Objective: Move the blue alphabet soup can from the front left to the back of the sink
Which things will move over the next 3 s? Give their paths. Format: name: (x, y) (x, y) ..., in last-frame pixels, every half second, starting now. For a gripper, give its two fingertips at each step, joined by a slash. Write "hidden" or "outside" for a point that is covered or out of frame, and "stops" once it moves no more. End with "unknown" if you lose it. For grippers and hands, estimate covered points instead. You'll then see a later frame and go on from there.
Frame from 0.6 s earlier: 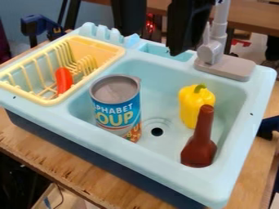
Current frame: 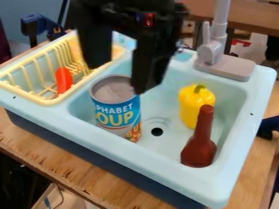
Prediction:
blue alphabet soup can: (117, 111) (117, 111) (120, 108) (128, 99) (136, 91) (142, 85) (143, 86)
black robot gripper: (98, 66)/(140, 92) (70, 85)/(102, 109) (62, 93)/(87, 114) (81, 85)/(106, 101) (100, 76)/(126, 89) (111, 71)/(136, 83) (105, 61)/(133, 76)

